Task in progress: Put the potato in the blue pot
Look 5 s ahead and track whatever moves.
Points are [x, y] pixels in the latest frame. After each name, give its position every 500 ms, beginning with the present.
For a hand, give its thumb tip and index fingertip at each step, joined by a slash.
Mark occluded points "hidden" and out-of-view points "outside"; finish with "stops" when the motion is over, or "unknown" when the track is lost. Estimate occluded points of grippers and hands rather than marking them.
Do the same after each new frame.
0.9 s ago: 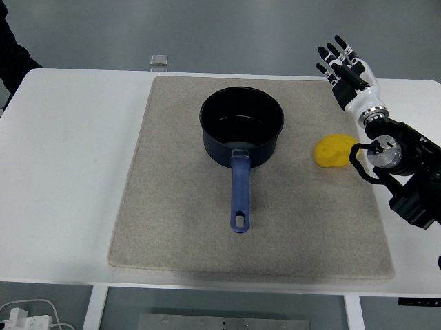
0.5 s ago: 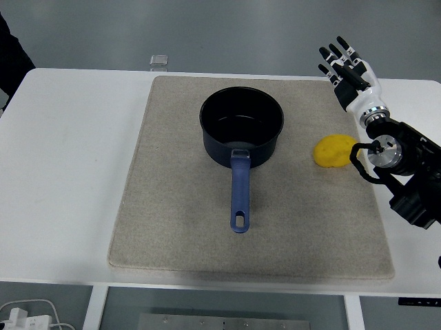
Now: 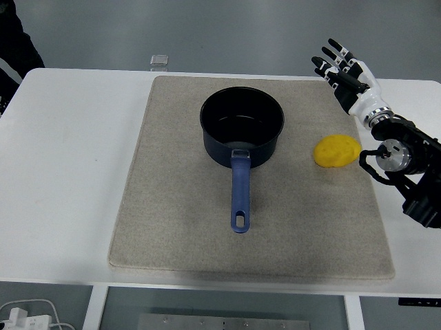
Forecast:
yellow potato: [337, 151] [337, 151] [337, 151] [337, 151] [337, 151] [336, 151] [333, 153] [334, 149] [334, 121] [301, 99] [261, 97]
five-fingered robot hand: [328, 74]/[329, 41] [297, 110]/[305, 78] [324, 128]/[326, 91] [338, 145]/[335, 105] [337, 155]/[335, 114] [335, 158]/[330, 127] [331, 160]/[325, 136] [331, 155]/[326, 132] [331, 127]/[326, 103] [298, 105]/[293, 81] [258, 104]/[252, 79]

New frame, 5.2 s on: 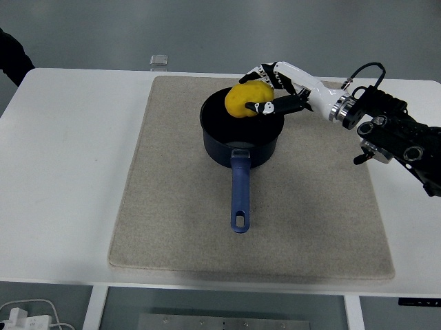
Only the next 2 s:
yellow potato: [249, 99] [242, 102] [244, 111] [244, 141] [244, 142]
five-fingered robot hand: [246, 105]/[240, 81] [239, 108]/[233, 85] [241, 110]/[237, 81] [247, 103]/[248, 58] [272, 55]/[287, 22]

